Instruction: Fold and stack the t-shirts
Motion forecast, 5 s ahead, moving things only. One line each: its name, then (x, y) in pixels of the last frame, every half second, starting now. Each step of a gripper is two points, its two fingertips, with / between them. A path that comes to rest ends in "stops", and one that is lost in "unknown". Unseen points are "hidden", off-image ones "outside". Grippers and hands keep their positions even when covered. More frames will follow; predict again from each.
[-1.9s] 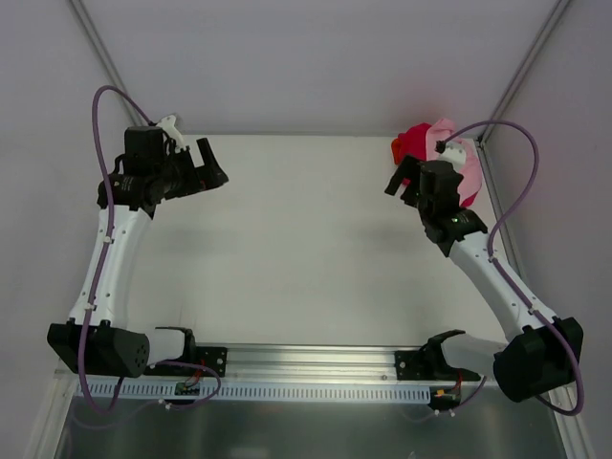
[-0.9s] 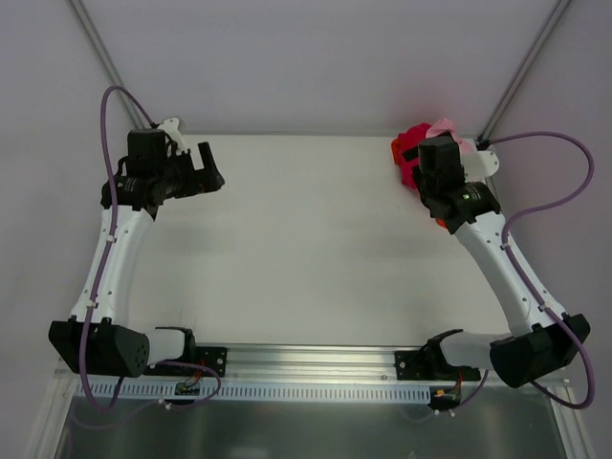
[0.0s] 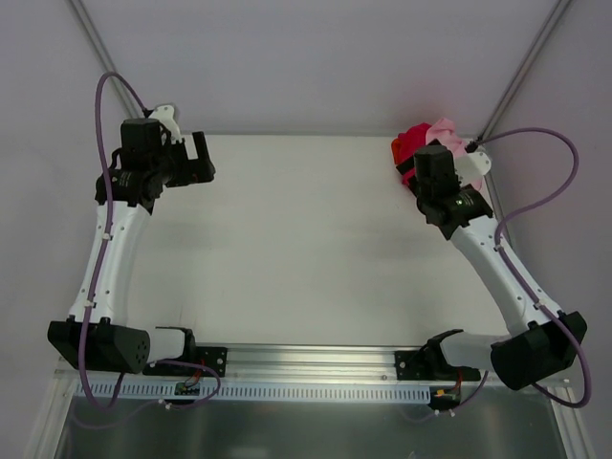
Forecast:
pink t-shirt: (453, 163) (453, 163) (453, 163) (453, 163) (453, 163) (453, 163) (453, 161) (460, 146) (459, 157) (455, 170) (456, 165)
robot's left gripper: (177, 173)/(214, 169) (168, 186)/(205, 181) (170, 188)/(208, 183) (175, 189)/(211, 185) (175, 190)/(212, 185) (176, 190)/(212, 186) (175, 195)/(212, 191) (179, 193)/(215, 191) (183, 192)/(219, 190) (185, 193)/(221, 192) (188, 195)/(222, 193)
robot's right gripper: (411, 164)/(433, 192) (439, 177)/(474, 192) (433, 159)/(468, 167) (431, 161)/(464, 165) (438, 165)/(466, 170) (439, 166)/(457, 169) (446, 167)/(446, 167) (466, 131)/(466, 131) (457, 141)/(457, 141) (435, 168)/(464, 170) (454, 163)/(455, 163)

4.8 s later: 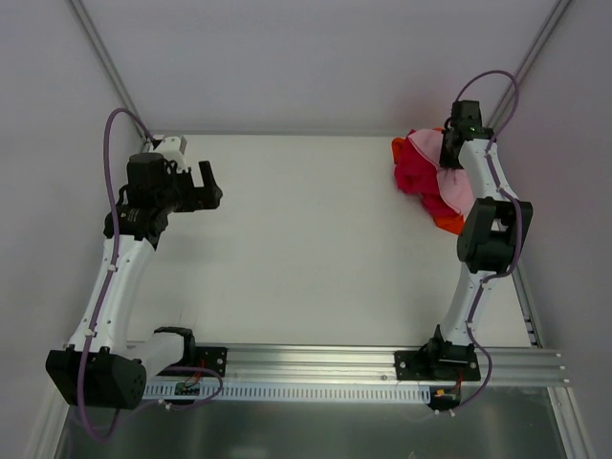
pink t-shirt: (455, 170) (458, 159) (456, 163) (453, 177) (454, 178) (454, 178) (454, 178) (454, 178) (454, 178) (455, 156) (456, 138)
crimson t-shirt: (435, 175) (437, 174) (433, 177) (426, 180) (426, 180) (426, 180) (426, 180) (426, 180) (426, 180) (421, 184) (410, 190)
orange t-shirt: (436, 186) (436, 186) (438, 186) (441, 186) (441, 186) (441, 186) (441, 186) (441, 186) (441, 186) (433, 186) (418, 187)
robot's left gripper: (186, 194)/(221, 192) (190, 196)/(224, 194) (210, 191)/(240, 190) (242, 190)/(268, 187) (245, 187)/(271, 184) (245, 189)/(271, 187) (243, 193)/(269, 191) (241, 194)/(268, 193) (241, 196)/(268, 194) (242, 193)/(268, 191) (241, 181)/(268, 181)
robot's right gripper: (450, 167)/(454, 168) (460, 154)/(460, 154) (465, 127)/(465, 127) (462, 136)/(463, 136) (428, 205)/(458, 205) (410, 132)/(440, 125) (400, 150)/(427, 140) (413, 155)/(435, 147) (423, 151)/(423, 151) (447, 108)/(447, 108) outside

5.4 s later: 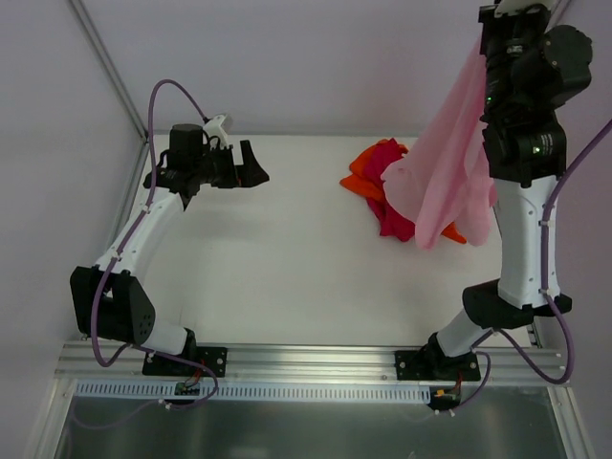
pink t-shirt: (452, 164) (328, 130) (279, 228) (278, 249) stops
crimson t-shirt: (401, 193) (401, 193) (401, 193) (401, 193) (401, 193) (401, 193) (401, 193) (406, 192) (415, 188) stops
orange t-shirt: (404, 191) (404, 191) (404, 191) (404, 191) (404, 191) (404, 191) (404, 191) (405, 187) (410, 180) (415, 178) (416, 175)
robot's left gripper: (242, 177)/(269, 177) (229, 178)/(259, 174) (169, 179)/(205, 168) (182, 226)/(216, 214) (183, 235)/(216, 222) (185, 234)/(218, 221) (185, 234)/(218, 221) (181, 228)/(214, 215) (182, 226)/(215, 212) stops
robot's right gripper: outside (327, 28)/(327, 28) (327, 174)/(327, 174) (304, 219)/(304, 219) (294, 223)/(306, 216) (332, 155)/(364, 145) (366, 182)/(366, 182) (384, 181)/(384, 181) (440, 166)/(441, 167) (373, 156)/(374, 156) (382, 202)/(382, 202)

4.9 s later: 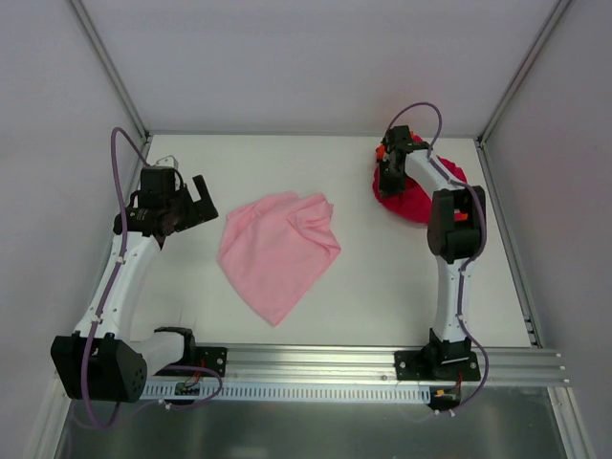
pink t-shirt: (278, 248) (278, 248) (278, 248) (278, 248) (278, 248) (278, 248) (278, 248) (281, 249) (286, 254) (298, 250) (302, 242)
crimson t-shirt: (419, 186) (420, 188) (444, 185) (469, 188) (475, 189) stops
orange t-shirt: (416, 175) (414, 174) (442, 174) (467, 181) (473, 183) stops
robot's left gripper: (182, 223)/(216, 211) (181, 223)/(214, 211) (180, 214)/(214, 202) (184, 214)/(218, 202) (179, 226)/(213, 214) (184, 262)/(215, 246) (189, 269)/(218, 251) (199, 269)/(227, 251) (214, 261)/(239, 247) (257, 215)/(264, 213) (240, 222)/(269, 215)
robot's right gripper: (382, 198)/(382, 198) (405, 188)/(405, 188) (441, 188)/(441, 188) (419, 157)/(448, 161) (343, 169)/(376, 159) (302, 222)/(331, 210) (294, 213)/(318, 202) (327, 206)/(327, 206) (353, 259)/(353, 259) (319, 238)/(350, 233) (323, 192)/(351, 186)

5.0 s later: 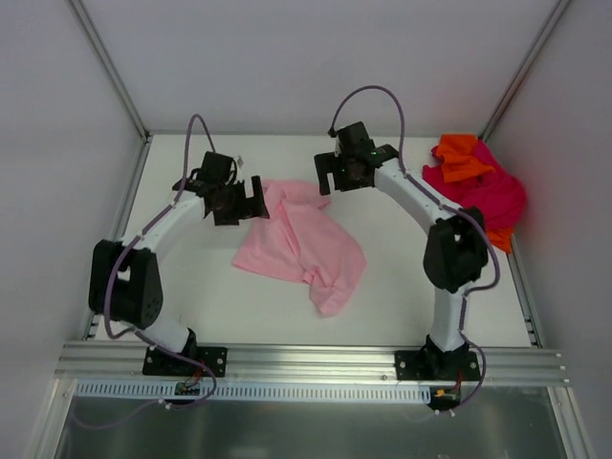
pink t-shirt: (302, 242) (302, 242) (304, 241) (314, 236) (324, 231) (327, 232) (282, 219) (295, 190) (295, 202) (296, 221) (302, 234)
robot's left gripper: (240, 222)/(269, 216) (219, 262)/(247, 247) (224, 268)/(250, 252) (228, 268)/(249, 254) (245, 243)/(257, 236) (254, 227)/(255, 227) (208, 154)/(209, 153) (189, 126)/(190, 126) (183, 153)/(184, 152) (211, 232)/(212, 232) (210, 259)/(211, 259)
robot's right gripper: (323, 192)/(351, 186) (322, 195)/(341, 190) (327, 201)/(329, 201) (353, 192)/(353, 192) (380, 208)/(380, 208) (381, 219)/(381, 219) (393, 176)/(393, 176) (412, 129)/(412, 129) (398, 170)/(398, 170) (370, 280)/(396, 278) (356, 209)/(387, 208)

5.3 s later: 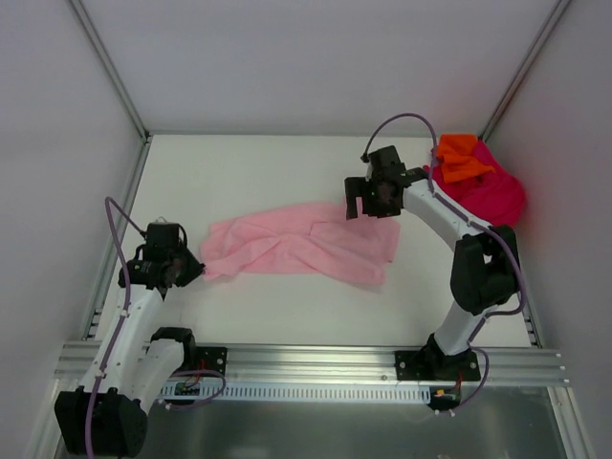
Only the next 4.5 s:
pink t-shirt: (306, 242) (306, 242) (306, 242) (306, 242) (306, 242) (308, 238) (318, 241) (319, 242) (319, 242) (310, 243)
robot's left gripper: (200, 271)/(201, 270) (189, 286)/(214, 262) (194, 301)/(212, 280) (205, 275)/(206, 274) (206, 258)/(207, 257) (208, 225)/(209, 225) (216, 224)/(217, 224) (216, 229)/(217, 228) stops
robot's right gripper: (348, 217)/(377, 216) (342, 226)/(370, 224) (344, 233)/(372, 231) (346, 231)/(373, 230) (347, 251)/(350, 251) (356, 190)/(358, 189) (347, 281)/(375, 273) (355, 224)/(384, 222) (356, 263)/(379, 264) (350, 266)/(350, 266)

